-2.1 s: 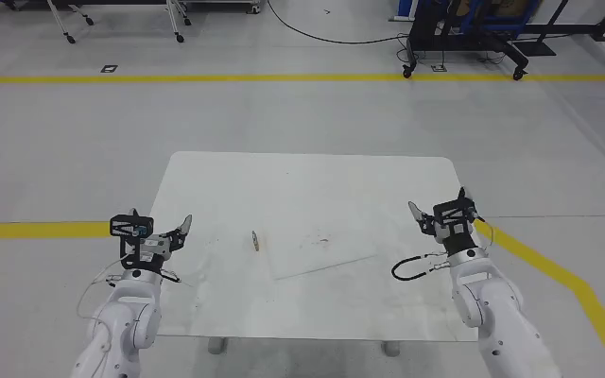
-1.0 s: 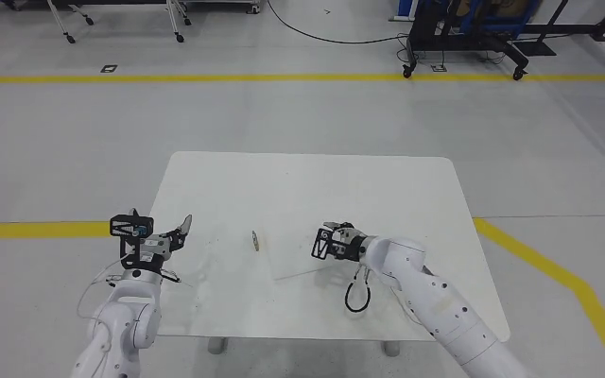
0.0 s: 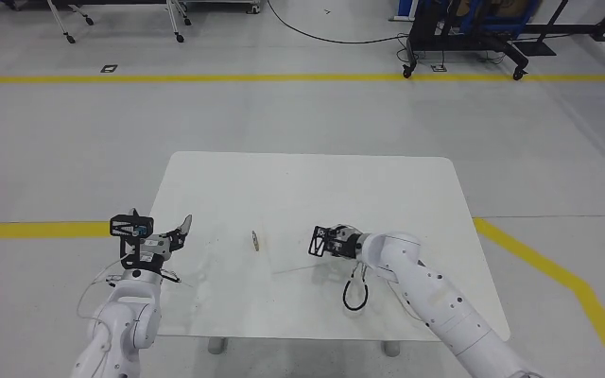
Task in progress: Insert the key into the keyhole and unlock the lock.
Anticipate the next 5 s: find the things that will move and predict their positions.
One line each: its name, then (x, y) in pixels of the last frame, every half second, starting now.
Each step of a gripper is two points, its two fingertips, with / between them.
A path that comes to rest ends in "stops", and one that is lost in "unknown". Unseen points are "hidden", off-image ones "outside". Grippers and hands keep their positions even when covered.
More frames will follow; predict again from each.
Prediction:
small silver key: hidden (331, 232) (334, 232) (332, 230) (331, 222) (330, 217) (323, 219) (316, 221) (311, 222) (307, 222) (306, 222)
robot's left gripper: (135, 211)/(196, 217) (135, 211)/(196, 217) (135, 211)/(196, 217) (135, 211)/(196, 217) (147, 208)/(207, 218) (256, 211)/(288, 235) (271, 218)/(272, 234) (290, 212)/(288, 219) (303, 220)/(302, 224) (305, 222)/(305, 224) (306, 225)/(306, 225)
robot's right gripper: (322, 236)/(323, 235) (331, 233)/(331, 232) (335, 232)/(335, 232) (334, 224)/(334, 224) (336, 211)/(336, 211) (337, 211)/(337, 211) (331, 211)/(331, 211) (323, 217)/(323, 217) (314, 216)/(314, 216) (310, 217)/(310, 217) (310, 217)/(310, 217)

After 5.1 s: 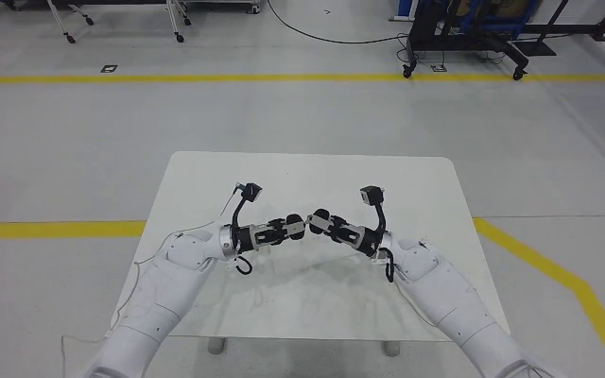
small silver key: (306, 222) (308, 223) (310, 230) (310, 232) (319, 224) (324, 218) (324, 218) (324, 218) (324, 218) (324, 218) (328, 213)
robot's left gripper: (306, 225)/(306, 225) (304, 223)/(304, 223) (308, 231)/(308, 231) (309, 233)/(309, 233) (306, 227)/(307, 228) (267, 215)/(270, 225) (228, 236)/(269, 249) (244, 239)/(267, 245) (248, 236)/(264, 239) (257, 239)/(258, 239) (260, 226)/(261, 227)
robot's right gripper: (310, 217)/(310, 217) (315, 224)/(314, 220) (316, 229)/(317, 225) (310, 230)/(310, 230) (312, 230)/(312, 230) (327, 216)/(327, 216) stops

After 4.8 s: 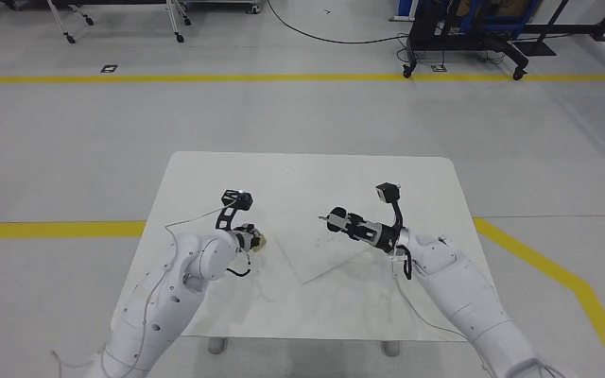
small silver key: (324, 218) (334, 205) (343, 192) (340, 189) (321, 195) (327, 195) (338, 190) (337, 188) (335, 188) (333, 187) (330, 189)
brass padlock: (258, 240) (275, 240) (292, 240) (305, 222) (307, 216) (300, 206) (304, 186) (315, 177) (317, 175) stops
robot's left gripper: (256, 233)/(257, 234) (260, 222)/(261, 222) (292, 238)/(292, 238) (311, 218)/(311, 218) (312, 214)/(312, 213) (310, 205)/(310, 204) (308, 183)/(308, 183) (321, 166)/(321, 166) stops
robot's right gripper: (327, 216)/(327, 216) (327, 216)/(327, 216) (344, 194)/(343, 194) (347, 187)/(347, 187) (319, 199)/(319, 199) (331, 195)/(331, 195) (339, 190)/(339, 190) (339, 191)/(339, 191) (334, 185)/(334, 185) stops

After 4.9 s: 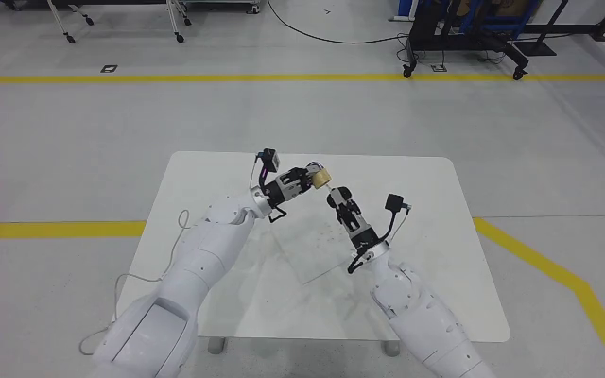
small silver key: (330, 189) (329, 188) (330, 187) (329, 190) (329, 191) (329, 190) (328, 190) (327, 186) (325, 191) (328, 198) (333, 202)
brass padlock: (320, 175) (322, 177) (324, 178) (324, 179) (323, 179) (322, 179) (322, 180) (321, 175) (317, 180) (321, 186) (326, 189)
robot's left gripper: (323, 166)/(323, 166) (327, 169)/(327, 169) (328, 170)/(328, 170) (328, 172)/(328, 171) (326, 169)/(326, 169) (327, 170)/(327, 170) (327, 172)/(327, 171) (326, 166)/(326, 166) (319, 171)/(319, 171) (326, 176)/(326, 175) (329, 179)/(329, 179)
robot's right gripper: (333, 188)/(333, 188) (332, 188)/(332, 188) (329, 188)/(329, 188) (333, 184)/(337, 185) (331, 189)/(338, 190) (331, 189)/(331, 189) (328, 190)/(341, 193) (328, 192)/(342, 196) (332, 210)/(323, 217) (332, 203)/(326, 210) (331, 204)/(330, 205)

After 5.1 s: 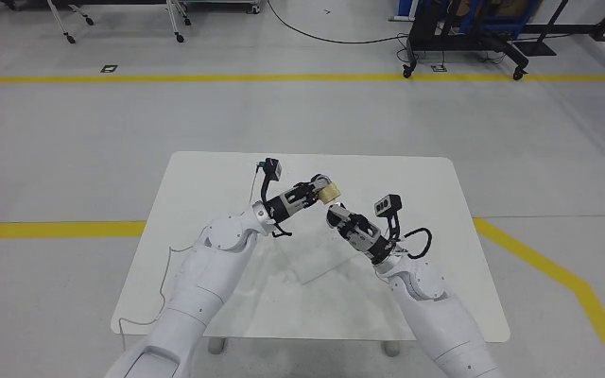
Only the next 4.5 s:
small silver key: (335, 202) (340, 202) (337, 205) (334, 207) (335, 206) (337, 206) (340, 208) (337, 208) (326, 215) (328, 239)
brass padlock: (327, 190) (331, 191) (330, 191) (328, 192) (329, 192) (330, 193) (333, 195) (331, 195) (322, 201) (322, 229)
robot's left gripper: (330, 180)/(330, 179) (333, 181)/(333, 181) (331, 179)/(331, 179) (333, 180)/(333, 180) (335, 181)/(335, 181) (336, 183)/(336, 183) (334, 181)/(334, 180) (332, 179)/(332, 178) (330, 188)/(330, 188) (311, 230)/(334, 227)
robot's right gripper: (330, 205)/(330, 205) (342, 208)/(342, 208) (349, 208)/(338, 216) (350, 200)/(323, 223) (343, 204)/(332, 213) (336, 207)/(335, 207) (343, 208)/(342, 208) (342, 207)/(337, 212) (378, 197)/(348, 214) (395, 195)/(359, 209)

